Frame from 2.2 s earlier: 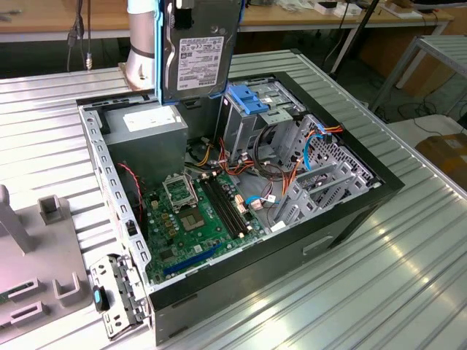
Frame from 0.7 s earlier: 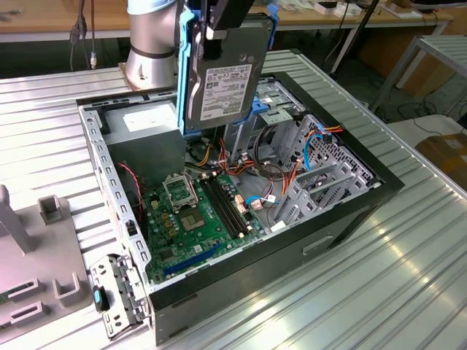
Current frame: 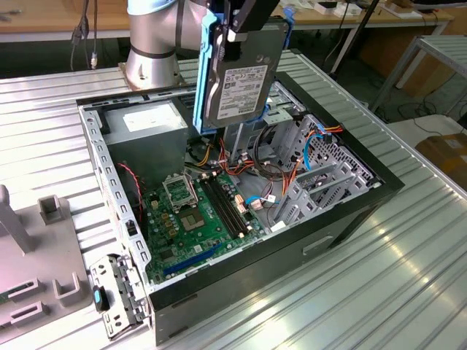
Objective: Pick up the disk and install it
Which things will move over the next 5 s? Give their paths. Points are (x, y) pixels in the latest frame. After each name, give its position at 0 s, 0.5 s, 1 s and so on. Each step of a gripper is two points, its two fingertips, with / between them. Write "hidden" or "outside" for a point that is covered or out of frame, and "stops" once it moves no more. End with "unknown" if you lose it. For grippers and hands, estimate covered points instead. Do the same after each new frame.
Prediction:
hard disk in blue caddy: (242, 72) (251, 76) (261, 82) (272, 92) (284, 101) (295, 111) (301, 114) (307, 117) (313, 121) (319, 125) (325, 129)
gripper: (219, 47)/(230, 59) (229, 48)/(241, 60) (239, 59)/(251, 71) (253, 73)/(266, 87) (269, 80)/(283, 94) (277, 84)/(291, 98) (289, 85)/(303, 99) (295, 92)/(309, 106) (302, 94)/(317, 108) (307, 100)/(321, 113) (316, 104)/(330, 117)

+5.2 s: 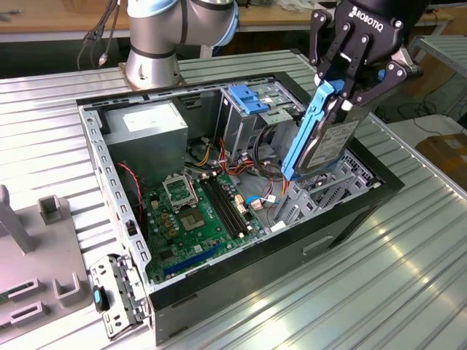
hard disk in blue caddy: (327, 131) (330, 132) (333, 134) (336, 136) (340, 138) (340, 140) (339, 142) (338, 145) (336, 148) (336, 149) (325, 167)
gripper: (320, 105)/(334, 118) (330, 106)/(344, 119) (335, 107)/(349, 119) (336, 110)/(349, 123) (337, 115)/(350, 128) (337, 119)/(350, 132) (335, 122)/(348, 135) (334, 126)/(347, 138) (332, 130)/(344, 143) stops

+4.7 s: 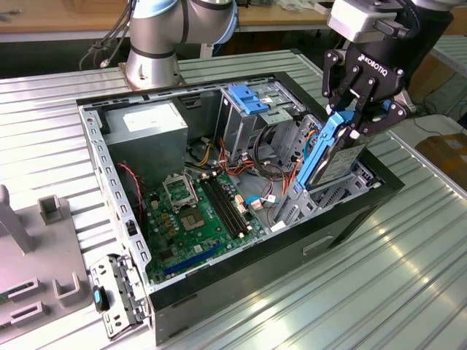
hard disk in blue caddy: (336, 149) (318, 179) (311, 192) stops
gripper: (332, 130)/(344, 143) (330, 128)/(346, 144) (333, 133)/(344, 144) (346, 141)/(347, 142) (351, 143)/(351, 144) (351, 143)/(351, 144) (351, 143)/(351, 144) (351, 143)/(352, 143) (352, 143)/(352, 143) (355, 141)/(355, 142) (362, 137)/(362, 137)

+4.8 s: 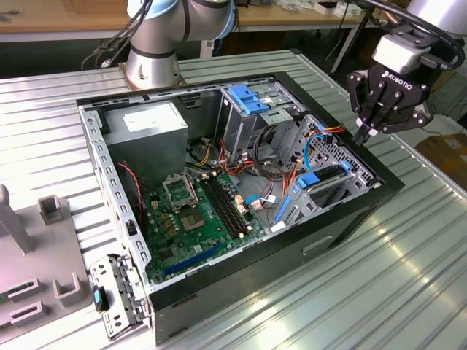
gripper: (360, 138)/(360, 139) (363, 132)/(364, 132) (352, 121)/(352, 122) (344, 120)/(344, 120) (343, 121)/(343, 121) (343, 122)/(343, 122) (350, 119)/(350, 119) (349, 118)/(350, 118) (348, 118)/(348, 118) (349, 119)/(349, 119) (349, 122)/(350, 122)

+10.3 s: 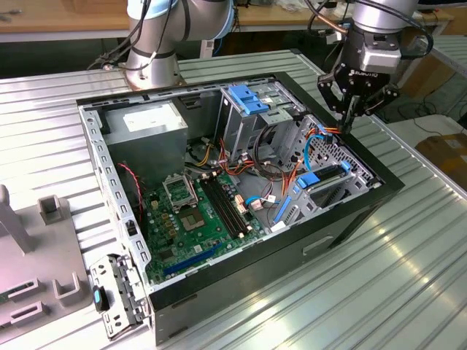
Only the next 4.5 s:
power cable with black connector: (341, 132) (340, 133) (340, 134) (339, 136) (339, 136) (338, 138) (336, 141) (334, 141) (331, 137) (328, 133)
gripper: (342, 127)/(346, 127) (342, 128)/(346, 129) (342, 130)/(345, 131) (341, 131)/(345, 132) (341, 132)/(345, 134) (343, 134)/(346, 136) (340, 136)/(343, 138) (337, 138)/(341, 140) (339, 135)/(342, 136) (331, 129)/(334, 131)

